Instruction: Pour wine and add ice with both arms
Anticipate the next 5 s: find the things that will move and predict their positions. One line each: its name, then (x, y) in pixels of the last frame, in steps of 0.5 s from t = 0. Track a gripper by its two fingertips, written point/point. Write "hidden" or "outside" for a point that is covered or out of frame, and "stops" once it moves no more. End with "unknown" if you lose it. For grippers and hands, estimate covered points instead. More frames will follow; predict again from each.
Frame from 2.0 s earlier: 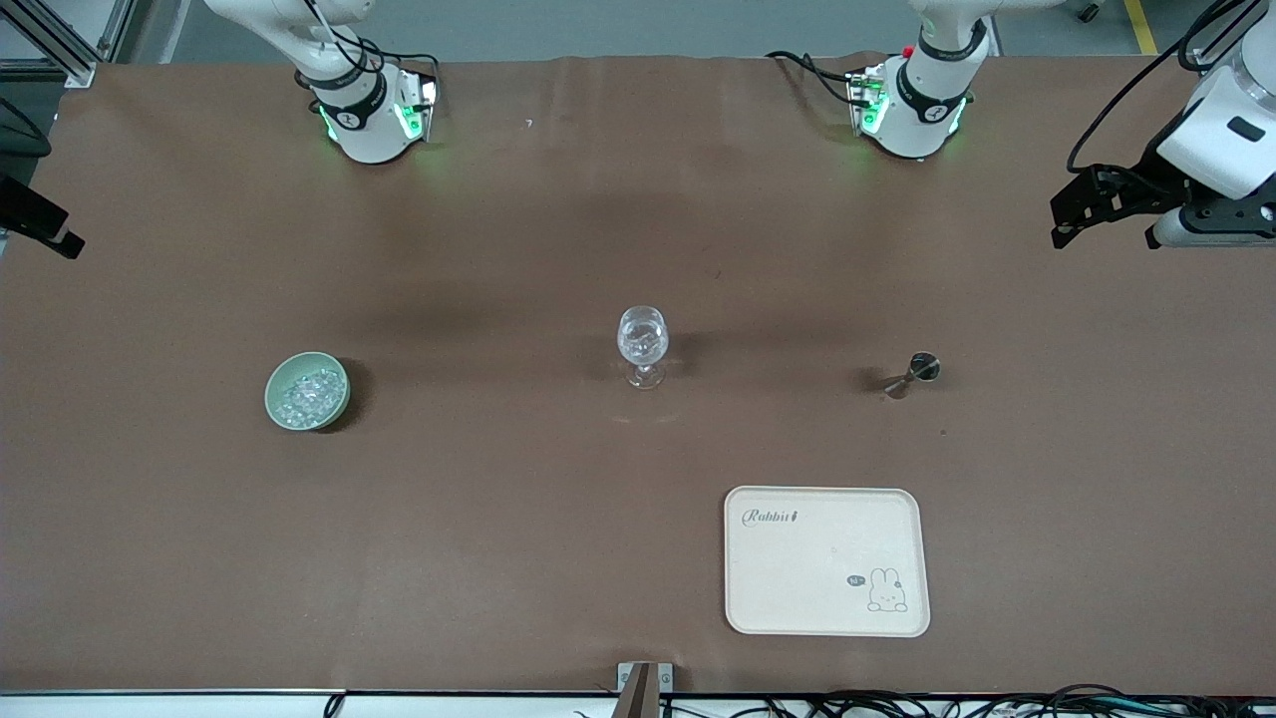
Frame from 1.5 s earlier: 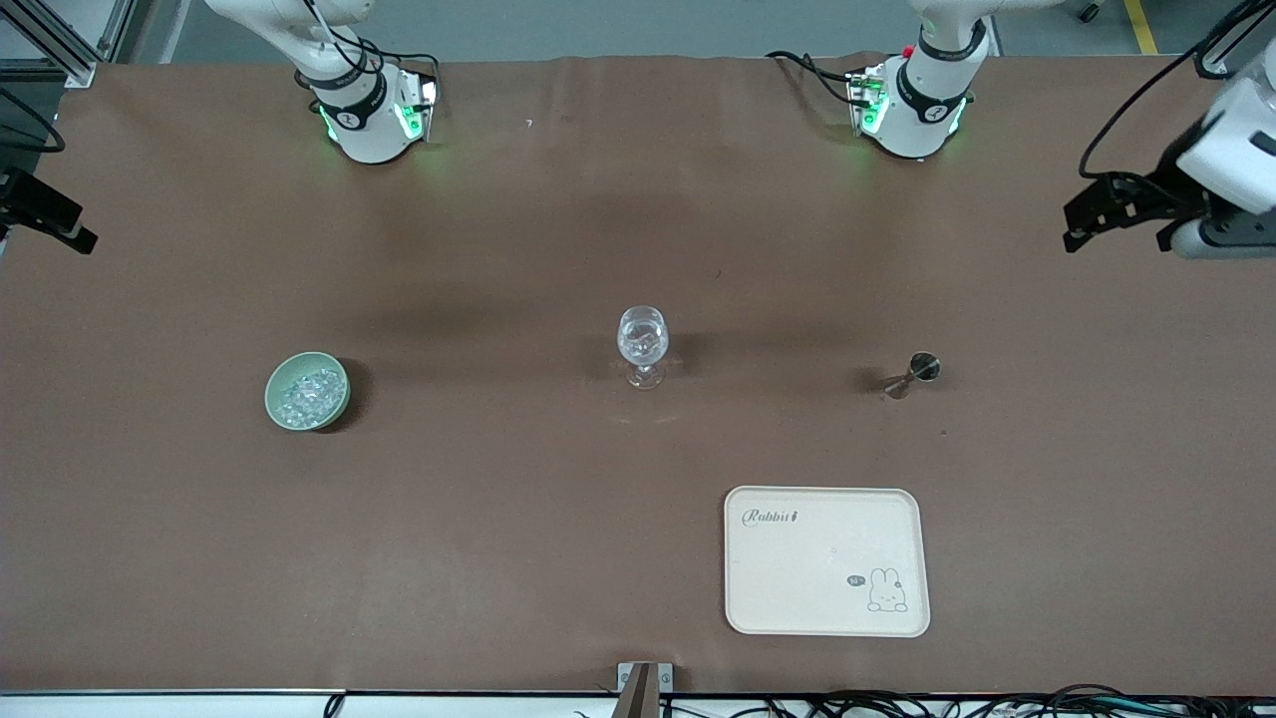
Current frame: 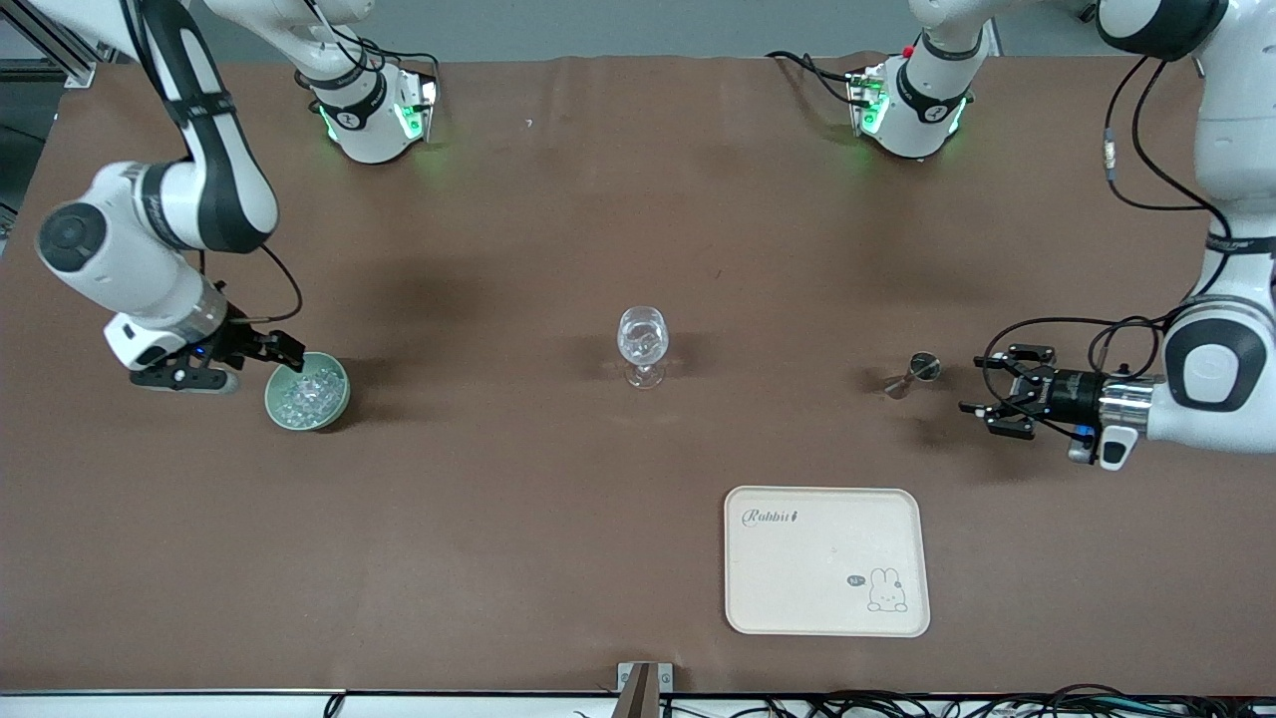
metal jigger: (913, 375) (913, 375) (913, 375) (913, 375) (913, 375) (903, 377) (863, 380) (801, 379) (751, 358) (701, 337) (661, 322)
clear ice cube: (313, 385) (313, 385) (313, 385) (313, 385) (313, 385) (313, 385) (313, 385) (296, 377) (213, 338) (131, 298) (66, 267)
robot's left gripper: (962, 405)/(975, 363) (924, 404)/(933, 365) (906, 395)/(915, 360) (900, 388)/(908, 359) (898, 386)/(904, 363) (896, 380)/(899, 369) (855, 387)/(858, 376) (780, 386)/(785, 374) (713, 359)/(718, 346) (688, 348)/(693, 335) (680, 342)/(685, 330)
robot's right gripper: (241, 364)/(297, 366) (280, 381)/(323, 380) (289, 388)/(326, 386) (296, 384)/(325, 382) (296, 386)/(323, 384) (296, 386)/(323, 385) (300, 386)/(321, 385) (303, 386)/(317, 385) (241, 380)/(257, 381) (98, 298)/(118, 302) (60, 255)/(81, 259)

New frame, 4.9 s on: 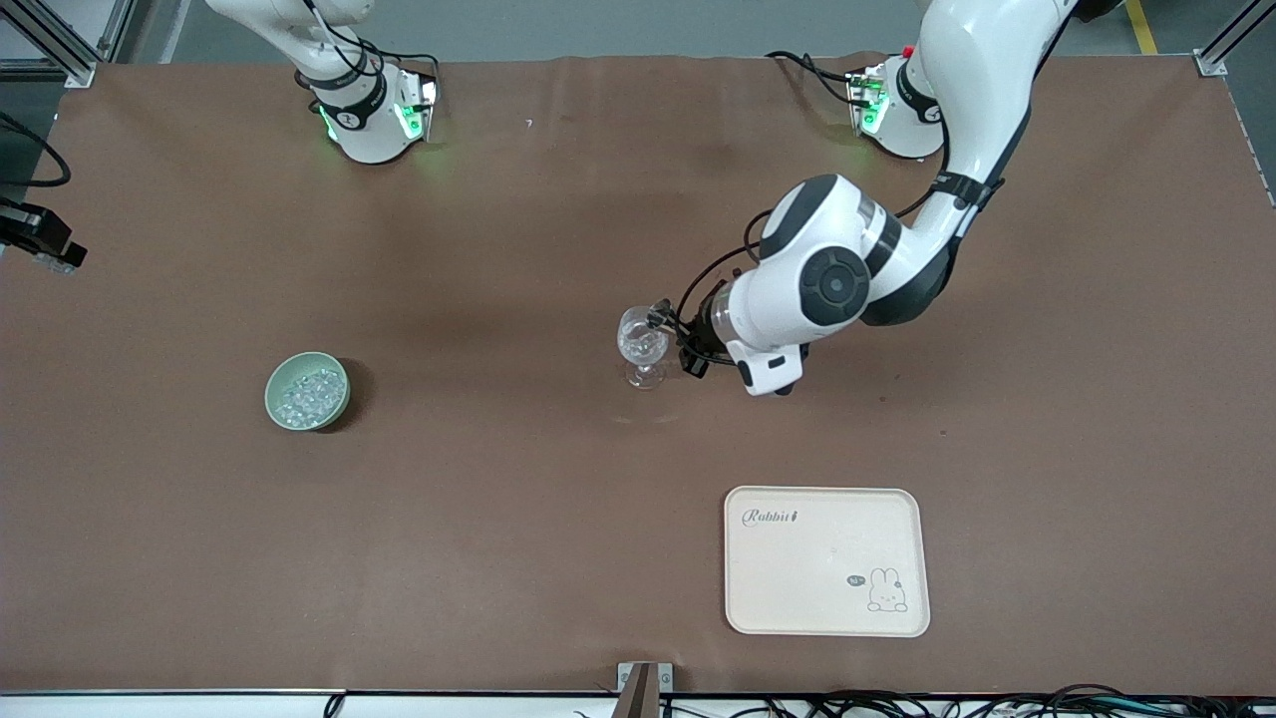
metal jigger: (662, 321) (656, 327) (656, 327) (655, 328) (763, 411) (870, 494) (897, 523) (892, 525) stops
clear ice cube: (66, 267) (66, 267) (66, 267) (67, 267) (226, 268) (384, 269) (575, 292) (607, 311) (639, 330) stops
robot's left gripper: (682, 343)/(687, 331) (684, 349)/(689, 337) (686, 351)/(691, 339) (679, 349)/(683, 336) (757, 426)/(758, 411) (863, 512)/(859, 497) (886, 539)/(881, 526) (884, 546)/(875, 529) (910, 562)/(885, 508) (1006, 513)/(999, 457) (1026, 467)/(1055, 421)
robot's right gripper: (60, 254)/(81, 259) (60, 256)/(81, 260) (62, 257)/(84, 261) (63, 256)/(85, 260) (141, 253)/(162, 256) (380, 257)/(400, 261) (557, 284)/(575, 289) (622, 317)/(638, 323) (632, 312)/(648, 318) stops

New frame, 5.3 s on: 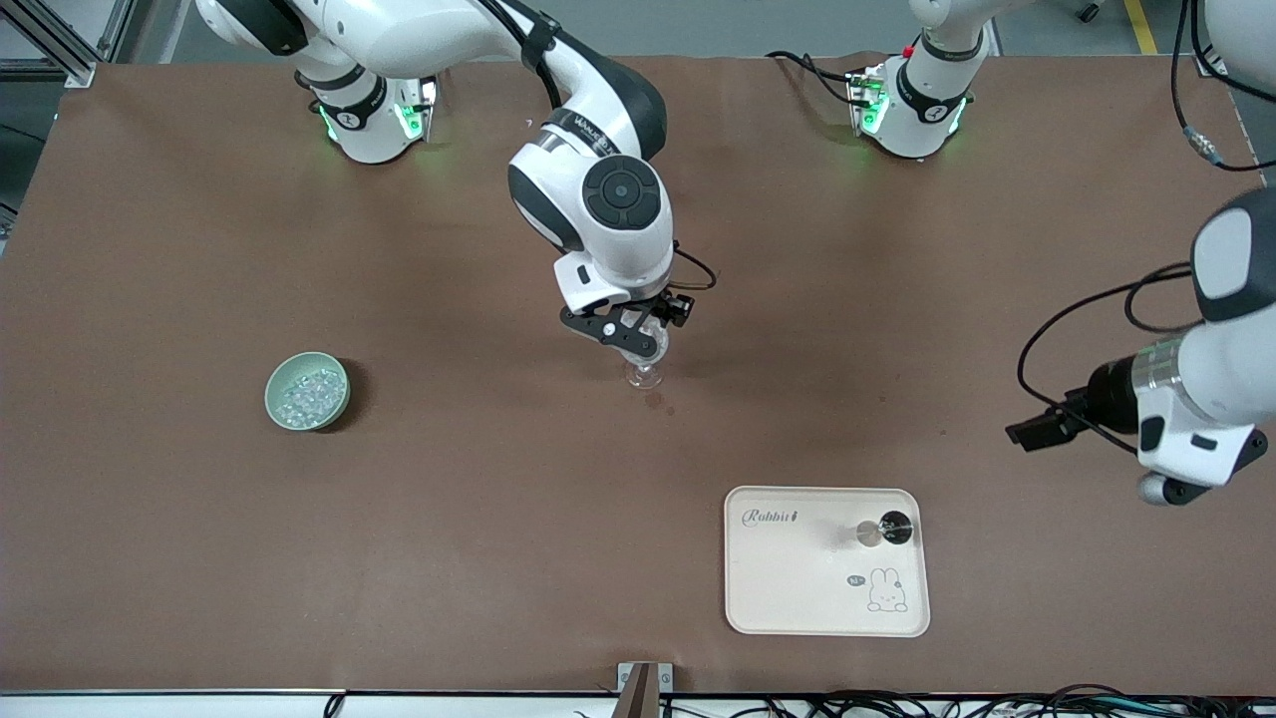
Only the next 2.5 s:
robot's left gripper: (1014, 431)/(1069, 399) (1049, 350)/(1132, 338) (1076, 262)/(1163, 255) (1055, 228)/(1139, 222) (1052, 236)/(1136, 230) (1061, 236)/(1145, 230)
robot's right gripper: (625, 304)/(663, 319) (561, 319)/(624, 346) (272, 304)/(346, 337) (60, 292)/(147, 314) (29, 254)/(111, 273) (34, 260)/(118, 273)

